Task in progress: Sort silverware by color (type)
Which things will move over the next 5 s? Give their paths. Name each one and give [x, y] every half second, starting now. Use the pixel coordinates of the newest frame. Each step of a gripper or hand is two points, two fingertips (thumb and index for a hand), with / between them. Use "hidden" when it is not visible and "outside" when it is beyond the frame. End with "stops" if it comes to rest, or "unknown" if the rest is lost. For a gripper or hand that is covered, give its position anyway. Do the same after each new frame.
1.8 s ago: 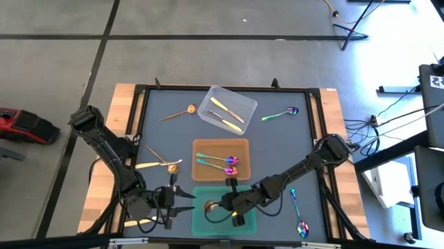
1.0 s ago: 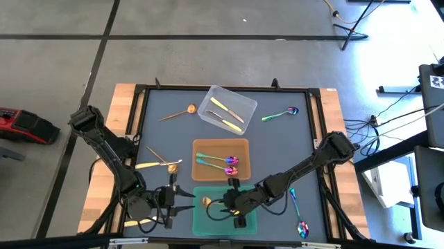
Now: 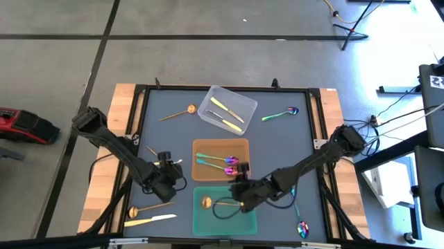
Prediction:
gold spoon: [163, 160] [163, 161] [164, 161] [175, 178] [190, 199] [211, 215] [222, 213] [230, 208] stops
robot's left gripper: [177, 168]/[178, 175] [174, 164]/[174, 170] [176, 167]/[176, 168] [185, 180]/[185, 180] [192, 209]/[192, 210] [212, 227]/[212, 228] [215, 223]/[215, 224] [219, 217]/[219, 220] [200, 217]/[199, 223] [166, 215]/[165, 220] [149, 207]/[149, 211]
robot's right gripper: [229, 188]/[229, 182] [229, 171]/[230, 165] [230, 169]/[231, 163] [231, 187]/[231, 181] [235, 203]/[235, 197] [234, 208]/[234, 201] stops

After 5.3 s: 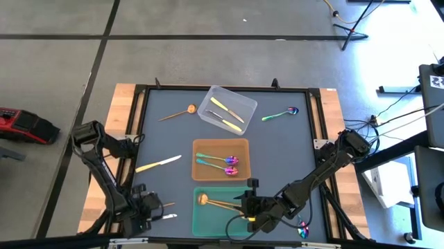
gold spoon: [148, 209] [148, 208] [155, 208] [167, 211] [188, 213] [200, 211] [207, 213] [213, 215] [224, 214] stops
robot's left gripper: [150, 208]/[150, 212] [151, 208]/[151, 209] [158, 207]/[158, 208] [180, 212]/[180, 213] [203, 212]/[203, 214] [214, 212]/[213, 214] [218, 214]/[217, 215] [214, 213]/[212, 219] [188, 185]/[188, 190] [161, 170]/[163, 175] [149, 163]/[152, 169]
robot's right gripper: [234, 206]/[234, 199] [234, 205]/[234, 198] [233, 204]/[234, 197] [233, 204]/[233, 197] [230, 209]/[229, 202] [230, 230]/[229, 221] [233, 235]/[231, 227] [233, 234]/[232, 226] [228, 217]/[227, 209] [229, 181]/[229, 175] [236, 169]/[236, 163]

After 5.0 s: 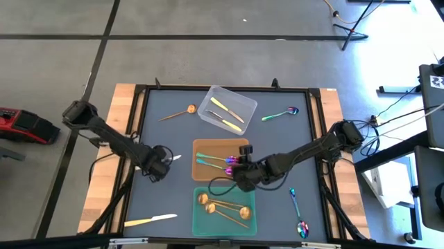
yellow-handled knife: [158, 163] [157, 162] [176, 150] [191, 137] [205, 123] [216, 106] [221, 104] [226, 114] stops
robot's left gripper: [149, 163]/[152, 169] [152, 165]/[153, 167] [170, 154]/[171, 156] [192, 134]/[192, 137] [209, 122]/[209, 125] [223, 101]/[223, 104] [217, 97]/[219, 103] [205, 135]/[206, 141] [192, 178]/[191, 186] [184, 200]/[183, 207] [149, 223]/[151, 230]
robot's right gripper: [236, 169]/[236, 163] [244, 169]/[243, 164] [248, 162]/[247, 156] [247, 141]/[246, 135] [248, 135]/[248, 129] [250, 135]/[250, 129] [250, 135]/[250, 129] [248, 141]/[248, 135] [249, 170]/[247, 164] [256, 197]/[253, 190] [258, 205]/[255, 198]

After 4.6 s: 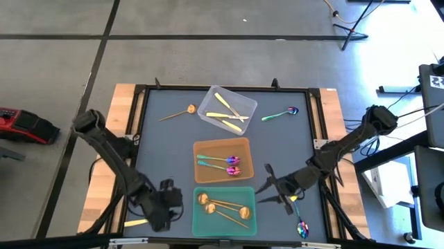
yellow-handled knife: [150, 220] [150, 220] [153, 217] [158, 213] [162, 209] [169, 200] [176, 191] [189, 185] [205, 171] [214, 154] [221, 124]
robot's left gripper: [179, 207]/[178, 214] [143, 221]/[145, 228] [142, 217]/[144, 224] [145, 217]/[145, 219] [157, 212]/[158, 214] [170, 201]/[171, 203] [181, 189]/[182, 192] [194, 183]/[195, 186] [209, 170]/[209, 173] [218, 155]/[218, 158] [224, 121]/[224, 124]
robot's right gripper: [257, 201]/[254, 195] [258, 206]/[255, 199] [256, 212]/[253, 205] [258, 212]/[255, 206] [257, 212]/[254, 205] [254, 206]/[252, 199] [242, 178]/[243, 170] [242, 180]/[243, 167] [243, 179]/[244, 166] [241, 168]/[243, 155] [239, 148]/[243, 136]

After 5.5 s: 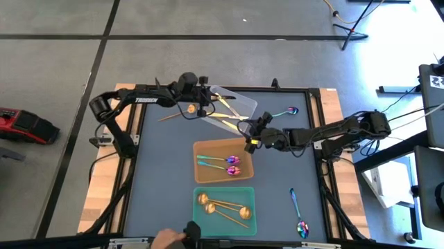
gold spoon: [180, 113] [180, 113] [180, 113] [180, 113] [180, 113] [179, 113] [181, 116] [186, 123] [191, 129] [201, 151] [214, 181]
yellow-handled knife: [212, 98] [216, 102] [227, 112] stops
human hand: [180, 244]/[185, 235] [179, 242]/[182, 230] [157, 248]/[160, 240] outside outside outside outside outside outside outside outside
robot's left gripper: [219, 98]/[219, 100] [217, 95]/[217, 101] [199, 89]/[201, 95] [180, 99]/[183, 104] [180, 111]/[183, 115] [182, 113]/[183, 117] [182, 114]/[182, 115] [178, 104]/[178, 104] [193, 123]/[193, 123] [205, 151]/[205, 152] [217, 180]/[217, 181]
robot's right gripper: [240, 131]/[246, 121] [240, 127]/[247, 117] [240, 125]/[245, 115] [240, 129]/[244, 119] [242, 133]/[246, 122] [242, 132]/[246, 122] [242, 132]/[246, 122] [242, 133]/[246, 122] [241, 136]/[245, 125] [240, 145]/[243, 133] [247, 165]/[248, 153]

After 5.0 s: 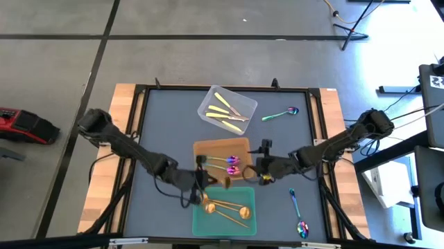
gold spoon: [214, 181] [230, 210] [229, 211] [229, 211] [228, 217] [228, 221] stops
iridescent spoon: [299, 215] [299, 215] [299, 215] [299, 215] [299, 215] [299, 215] [299, 215] [299, 214] [297, 208] [280, 197] [256, 183]
robot's left gripper: [217, 180]/[217, 181] [234, 211]/[234, 212] [232, 212]/[232, 213] [232, 210]/[232, 214] [231, 214]/[231, 220] [233, 212]/[233, 217] [233, 211]/[233, 216] [233, 211]/[233, 216] [235, 211]/[235, 216] [233, 212]/[233, 217] [220, 202]/[219, 207]
robot's right gripper: [247, 165]/[248, 153] [261, 191]/[260, 178] [270, 206]/[267, 192] [272, 215]/[267, 201] [288, 219]/[284, 205] [305, 221]/[307, 210] [298, 217]/[302, 206] [295, 217]/[299, 206] [294, 209]/[295, 209] [288, 199]/[288, 199] [264, 178]/[264, 178]

